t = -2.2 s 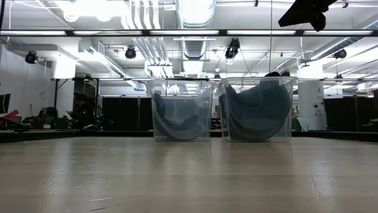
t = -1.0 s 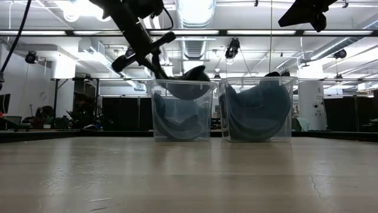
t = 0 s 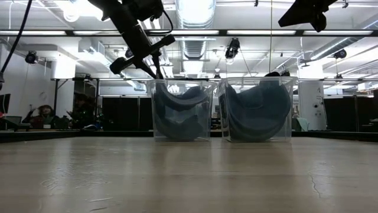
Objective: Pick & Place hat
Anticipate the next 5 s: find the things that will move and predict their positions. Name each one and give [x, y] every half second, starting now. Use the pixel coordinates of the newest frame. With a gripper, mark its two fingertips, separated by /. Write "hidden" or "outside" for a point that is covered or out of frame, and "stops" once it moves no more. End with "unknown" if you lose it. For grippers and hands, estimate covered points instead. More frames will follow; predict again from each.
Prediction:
dark baseball cap: [182, 97] [180, 101] [179, 104] [178, 109] stops
robot's left gripper: [157, 75]/[160, 73] [157, 75]/[160, 73] [154, 75]/[165, 68] [166, 50]/[175, 40] [162, 85]/[172, 79] [165, 56]/[173, 46] outside outside [102, 19]/[97, 1] [99, 40]/[93, 24] [97, 50]/[91, 35]
robot's right gripper: [279, 24]/[280, 26] [279, 24]/[280, 26] [279, 24]/[280, 26] [279, 24]/[280, 26] [279, 24]/[280, 26] [279, 24]/[280, 26] [289, 36]/[290, 37] [307, 15]/[306, 17] [318, 20]/[318, 22] [305, 41]/[304, 43] [291, 54]/[291, 56]

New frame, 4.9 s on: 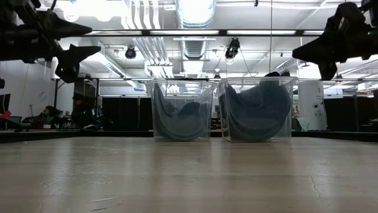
robot's left gripper: [98, 50]/[91, 34] [97, 64]/[91, 51] [98, 62]/[91, 54] stops
robot's right gripper: [294, 52]/[294, 54] [288, 65]/[288, 66] stops

